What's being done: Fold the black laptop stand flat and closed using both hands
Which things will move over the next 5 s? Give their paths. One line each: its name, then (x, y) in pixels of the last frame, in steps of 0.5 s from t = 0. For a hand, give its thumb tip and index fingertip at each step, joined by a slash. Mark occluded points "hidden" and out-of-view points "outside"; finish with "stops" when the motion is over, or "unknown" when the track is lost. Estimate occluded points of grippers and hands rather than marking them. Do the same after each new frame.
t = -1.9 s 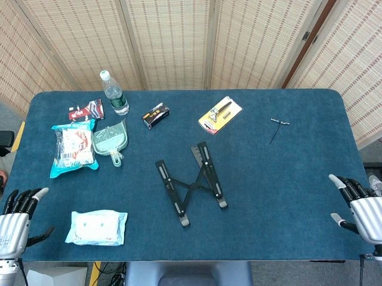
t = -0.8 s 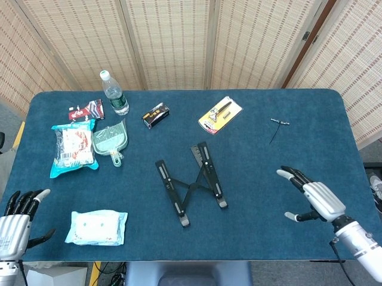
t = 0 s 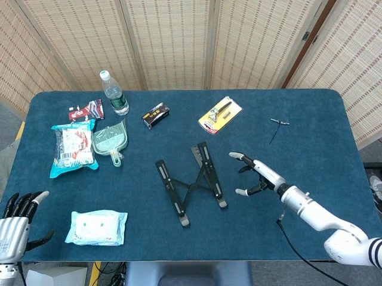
black laptop stand: (192, 184) (192, 184) (192, 184) (192, 187) (193, 192) (193, 195) stops
left hand: (54, 231)/(48, 192) (53, 232)/(47, 193) (53, 232)/(47, 193) (54, 232)/(48, 193) (60, 231)/(57, 192) (62, 230)/(59, 191) (60, 231)/(58, 192) (59, 232)/(56, 192) (59, 231)/(56, 192) (60, 232)/(58, 192) (70, 232)/(71, 193)
right hand: (236, 191)/(229, 154) (220, 182)/(214, 147) (210, 178)/(205, 144) (220, 187)/(209, 152) (239, 214)/(222, 176) (248, 234)/(227, 194) (245, 229)/(226, 186) (235, 219)/(218, 176) (228, 220)/(212, 178) (228, 223)/(213, 183) (231, 221)/(217, 181)

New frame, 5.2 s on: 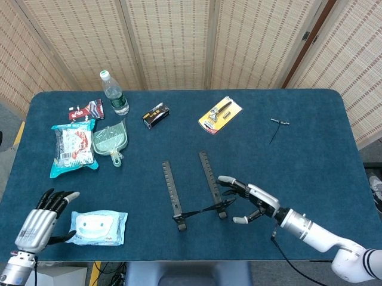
left hand: (75, 232)/(79, 193) (104, 235)/(121, 200) (126, 237)/(150, 202) (141, 241)/(167, 206) (153, 244)/(178, 209) (155, 246)/(180, 210) (148, 239)/(170, 201) (120, 222)/(133, 179) (102, 217)/(108, 171) (102, 211)/(109, 168) (120, 203)/(135, 163)
right hand: (233, 219)/(218, 178) (245, 203)/(233, 155) (251, 202)/(239, 155) (254, 202)/(243, 155) (258, 202)/(247, 155) (259, 203)/(249, 156) (254, 206)/(244, 159) (237, 209)/(224, 166) (221, 194)/(211, 152) (221, 176)/(216, 133) (239, 190)/(222, 153)

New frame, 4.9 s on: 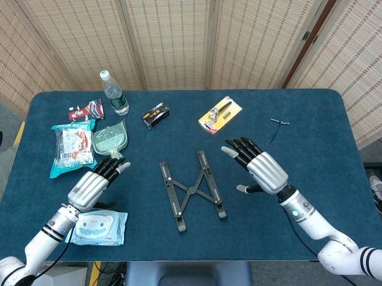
black laptop stand: (192, 191) (192, 191) (192, 191) (192, 191) (192, 191) (192, 191) (191, 191) (190, 191) (188, 191) (186, 190) (184, 190)
left hand: (115, 204)/(130, 163) (140, 198)/(157, 161) (150, 194)/(165, 158) (158, 194)/(173, 158) (159, 192)/(173, 157) (159, 194)/(172, 158) (160, 194)/(173, 159) (163, 195)/(175, 159) (164, 195)/(176, 160) (167, 196)/(178, 161) (169, 199)/(181, 164)
right hand: (237, 187)/(221, 148) (248, 203)/(226, 172) (244, 207)/(220, 180) (241, 207)/(216, 180) (233, 204)/(208, 180) (226, 201)/(202, 176) (220, 203)/(198, 178) (218, 203)/(196, 178) (214, 204)/(192, 179) (209, 204)/(187, 179) (205, 203)/(183, 179)

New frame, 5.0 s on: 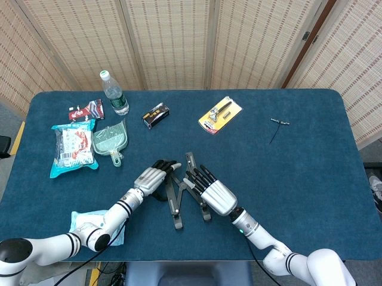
black laptop stand: (184, 190) (183, 190) (181, 190) (181, 190) (181, 190) (178, 190) (172, 189) (168, 189) (166, 189) (164, 188) (162, 188)
left hand: (169, 199)/(181, 164) (170, 202)/(183, 167) (155, 197)/(169, 160) (127, 191)/(134, 151) (119, 194)/(124, 154) (116, 194)/(121, 154) stops
right hand: (205, 203)/(183, 179) (202, 203)/(180, 179) (201, 202)/(178, 182) (197, 200)/(173, 189) (194, 198)/(169, 195) (192, 199)/(163, 198) (187, 199)/(155, 200) (181, 198)/(150, 199) (179, 198)/(146, 199) (176, 197)/(145, 198) (173, 197)/(143, 198)

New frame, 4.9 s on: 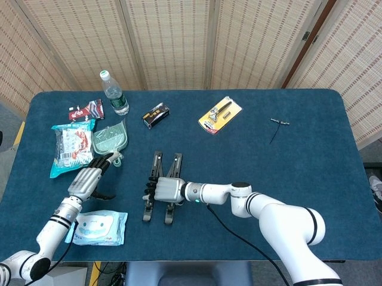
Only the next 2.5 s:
black laptop stand: (162, 188) (163, 187) (170, 185) (173, 184) stops
right hand: (174, 197)/(143, 198) (171, 196)/(146, 197) (173, 195)/(154, 194) (175, 194)/(158, 193) (175, 197)/(152, 193) (182, 192)/(156, 183)

